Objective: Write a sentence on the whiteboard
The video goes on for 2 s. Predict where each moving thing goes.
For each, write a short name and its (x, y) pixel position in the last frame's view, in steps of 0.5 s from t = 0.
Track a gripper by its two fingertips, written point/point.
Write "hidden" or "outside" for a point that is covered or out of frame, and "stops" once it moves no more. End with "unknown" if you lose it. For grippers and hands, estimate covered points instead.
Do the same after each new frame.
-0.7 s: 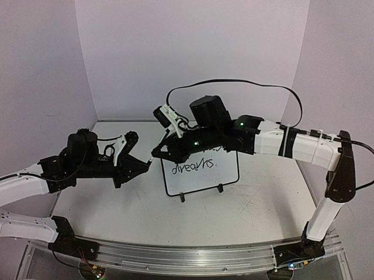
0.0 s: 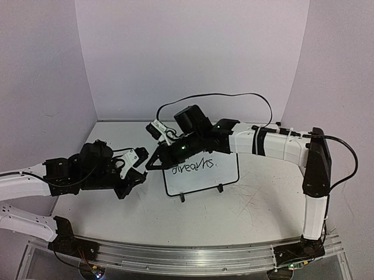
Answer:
white marker with black cap: (154, 158) (153, 147) (125, 158) (130, 172) (136, 183)
left gripper: (146, 178)/(144, 174) (144, 166)/(141, 163) (127, 176)/(123, 175) (130, 185)/(127, 184) (134, 192)/(130, 191)
right gripper: (147, 169)/(147, 166) (154, 165)/(154, 162) (209, 115)/(209, 111) (233, 106)/(234, 102) (250, 102)/(251, 98)

